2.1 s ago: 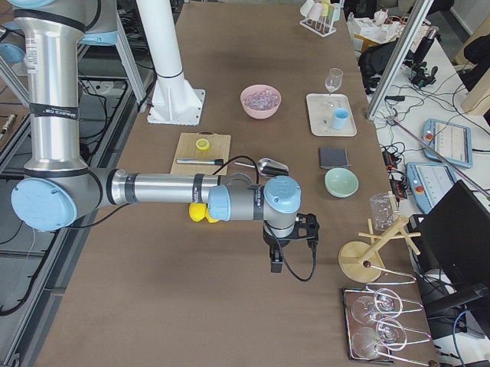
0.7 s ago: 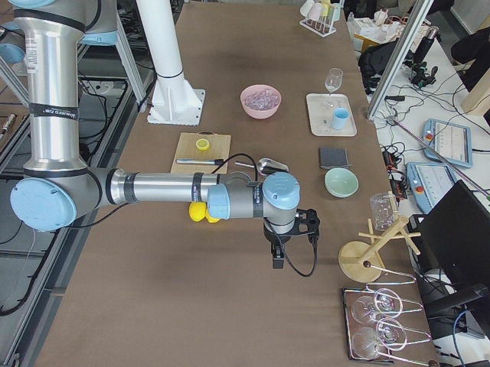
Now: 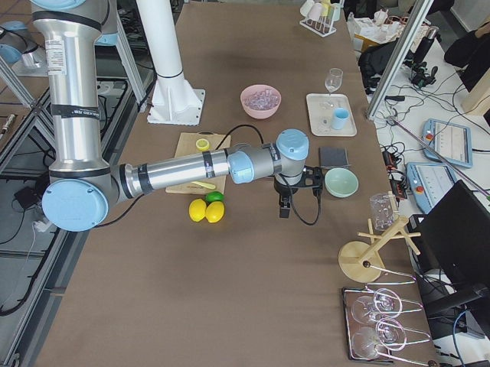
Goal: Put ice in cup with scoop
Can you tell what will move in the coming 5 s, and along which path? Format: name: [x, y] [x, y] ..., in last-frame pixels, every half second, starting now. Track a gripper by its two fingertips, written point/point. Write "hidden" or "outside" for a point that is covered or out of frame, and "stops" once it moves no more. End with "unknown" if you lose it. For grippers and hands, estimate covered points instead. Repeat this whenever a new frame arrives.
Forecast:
metal ice scoop: hidden [267, 167] [267, 167] [267, 167] [267, 167] [267, 167] [267, 168] [267, 168] [267, 168] [275, 156] [282, 144]
robot's left gripper: outside outside/[272, 5] [282, 15]/[276, 20] [279, 42]/[268, 45] [272, 64]/[259, 65] [276, 73]/[262, 75] [275, 84]/[260, 85] [276, 90]/[260, 90] [274, 95]/[259, 94] stops
robot's right gripper: [284, 194]/[284, 217] [282, 170]/[277, 191] [262, 154]/[258, 172] [251, 155]/[247, 171] [241, 157]/[237, 172] [243, 159]/[240, 173] [248, 158]/[244, 173] [246, 158]/[243, 172] [243, 165]/[243, 169] [248, 155]/[247, 159] [262, 149]/[262, 153]

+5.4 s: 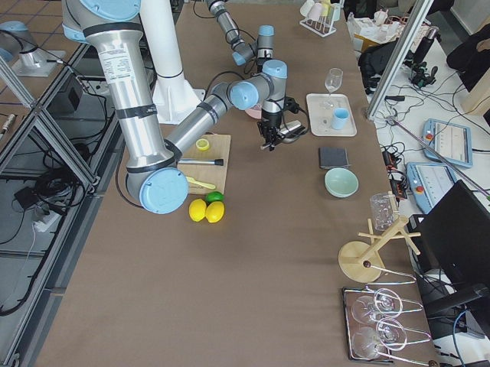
metal ice scoop: [288, 133] [279, 120] [271, 107] [263, 95] [263, 97] stops
robot's right gripper: [267, 148]/[270, 151] [267, 137]/[272, 139] [264, 118]/[269, 119] [257, 108]/[262, 109] [258, 106]/[263, 107] [261, 105]/[266, 106] [258, 105]/[263, 106] stops

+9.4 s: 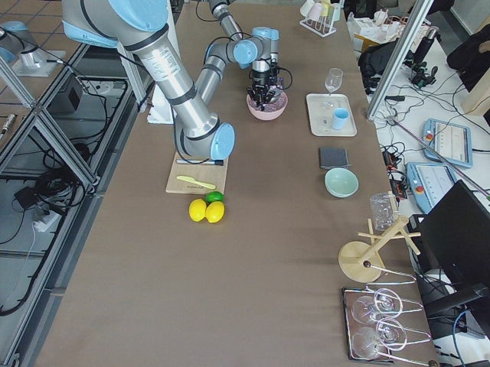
metal ice scoop: [271, 96] [273, 93] [277, 91] [289, 96] [302, 103] [314, 109] [324, 115] [326, 114] [323, 110] [322, 107] [324, 105]
robot's left gripper: [279, 102]/[263, 102] [279, 102]/[263, 102] [280, 101]/[264, 101] [285, 94]/[269, 94] [290, 87]/[274, 86] [295, 73]/[279, 73] [300, 59]/[286, 59] [305, 45]/[294, 48] [308, 30]/[299, 35] [305, 11]/[299, 18] outside/[288, 3]
robot's right gripper: [258, 110]/[262, 111] [258, 109]/[262, 110] [262, 109]/[266, 111] [273, 105]/[276, 107] [283, 108]/[286, 110] [293, 124]/[296, 127] [304, 123]/[306, 126] [304, 111]/[306, 113] [296, 104]/[298, 107] [302, 102]/[304, 105] [308, 98]/[310, 101]

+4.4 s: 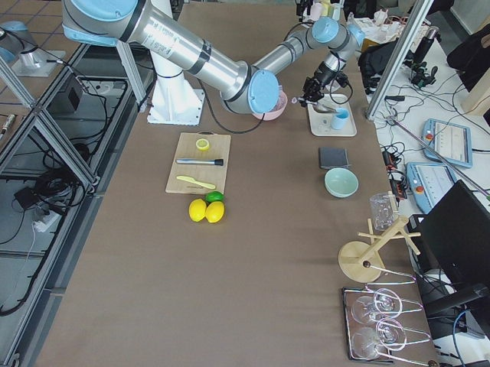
metal ice scoop: [322, 107] [324, 106] [326, 104] [328, 103] [327, 104] [325, 105] [333, 99] [340, 92] [339, 95] [326, 108] [301, 131]
robot's left gripper: [307, 15]/[300, 22] outside/[292, 5] outside outside stops
robot's right gripper: [300, 104]/[302, 106] [307, 98]/[309, 101] [309, 101]/[311, 104] [309, 100]/[311, 102] [307, 101]/[309, 104] [307, 101]/[309, 103] [308, 98]/[310, 101] [319, 91]/[321, 93] [318, 91]/[319, 94] [293, 114]/[295, 117] [263, 137]/[264, 141]

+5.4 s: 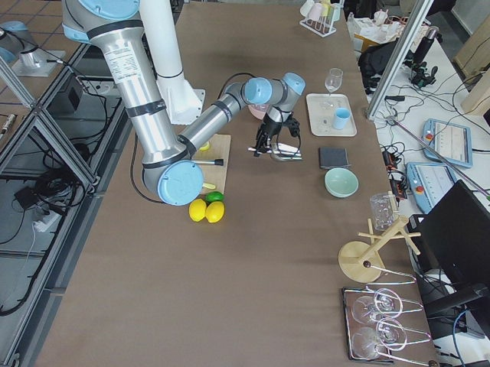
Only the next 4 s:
metal ice scoop: [279, 152] [279, 158] [278, 164] [277, 170] stops
robot's right gripper: [255, 155]/[256, 159] [257, 167]/[257, 170] [253, 169]/[254, 172] [256, 166]/[257, 174] [279, 161]/[279, 177] [302, 192]/[307, 213] [278, 240]/[278, 268] [268, 249]/[267, 278] [269, 247]/[269, 276]

